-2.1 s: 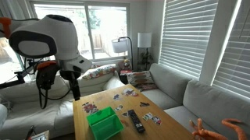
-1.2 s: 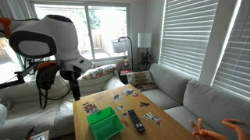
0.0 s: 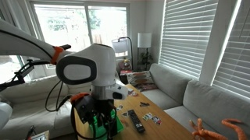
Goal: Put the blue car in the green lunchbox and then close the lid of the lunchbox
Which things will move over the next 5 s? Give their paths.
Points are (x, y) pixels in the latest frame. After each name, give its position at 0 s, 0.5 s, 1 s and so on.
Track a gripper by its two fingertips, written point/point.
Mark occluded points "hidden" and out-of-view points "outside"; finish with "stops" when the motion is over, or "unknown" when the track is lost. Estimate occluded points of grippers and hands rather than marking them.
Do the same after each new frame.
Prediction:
blue toy car: hidden hidden hidden hidden hidden hidden hidden (104, 111) (99, 112) (99, 114) hidden
gripper: outside/(101, 127) outside/(102, 130) outside outside outside outside (119, 133)/(115, 127) (109, 112)/(106, 108) (105, 113)/(102, 108) (105, 117)/(102, 113) (105, 118)/(102, 113)

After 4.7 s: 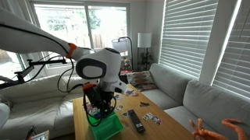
gripper: (105, 118)/(102, 113) (105, 118)/(102, 113) (105, 119)/(102, 115) (105, 120)/(102, 115) (105, 119)/(103, 115) (105, 119)/(103, 115) (107, 117)/(103, 112) (110, 118)/(102, 106) (108, 133)/(99, 117) (108, 132)/(98, 116) (110, 135)/(98, 120)

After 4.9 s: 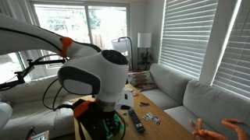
green lunchbox: (105, 123) hidden hidden hidden hidden hidden (105, 123) hidden hidden (102, 119) (101, 116)
gripper: (110, 134)/(98, 119) (109, 137)/(96, 122) outside/(92, 127) outside/(94, 128) outside/(98, 124) outside/(99, 122) (106, 138)/(100, 119) (108, 134)/(102, 115) (109, 127)/(103, 108) (111, 116)/(105, 99) (111, 113)/(104, 97)

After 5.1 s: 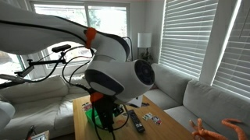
green lunchbox: (100, 115) (100, 114) (99, 113) (98, 111) (97, 110) stops
gripper: (111, 112)/(104, 96) (109, 107)/(101, 92) (106, 104)/(98, 90) (105, 101)/(96, 89) (103, 98)/(93, 87) (99, 97)/(89, 87) (98, 98)/(88, 88) (98, 97)/(88, 88) (101, 92)/(90, 84) (103, 81)/(92, 75) (105, 73)/(93, 68)

